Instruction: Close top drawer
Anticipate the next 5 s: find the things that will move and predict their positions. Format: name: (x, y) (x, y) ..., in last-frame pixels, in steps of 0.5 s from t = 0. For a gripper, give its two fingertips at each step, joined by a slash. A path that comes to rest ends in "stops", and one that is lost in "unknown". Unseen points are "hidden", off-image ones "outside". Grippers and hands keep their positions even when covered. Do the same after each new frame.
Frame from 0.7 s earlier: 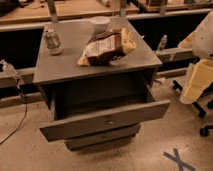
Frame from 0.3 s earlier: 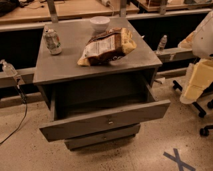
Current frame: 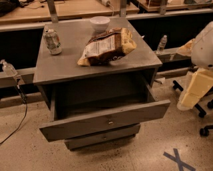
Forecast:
gray wooden top drawer: (104, 106) (104, 106) (104, 106) (104, 106) (104, 106) (104, 106) (104, 106) (103, 103) (102, 97) (100, 91) (99, 88)
robot gripper with yellow fingers: (177, 52)/(181, 108) (167, 81)/(164, 134) (163, 87)/(157, 138) (150, 99)/(146, 147) (135, 115)/(132, 147) (122, 132)/(120, 142) (118, 132)/(118, 135) (117, 124)/(117, 127) (115, 116)/(115, 118) (114, 107)/(113, 109) (112, 102)/(112, 104)

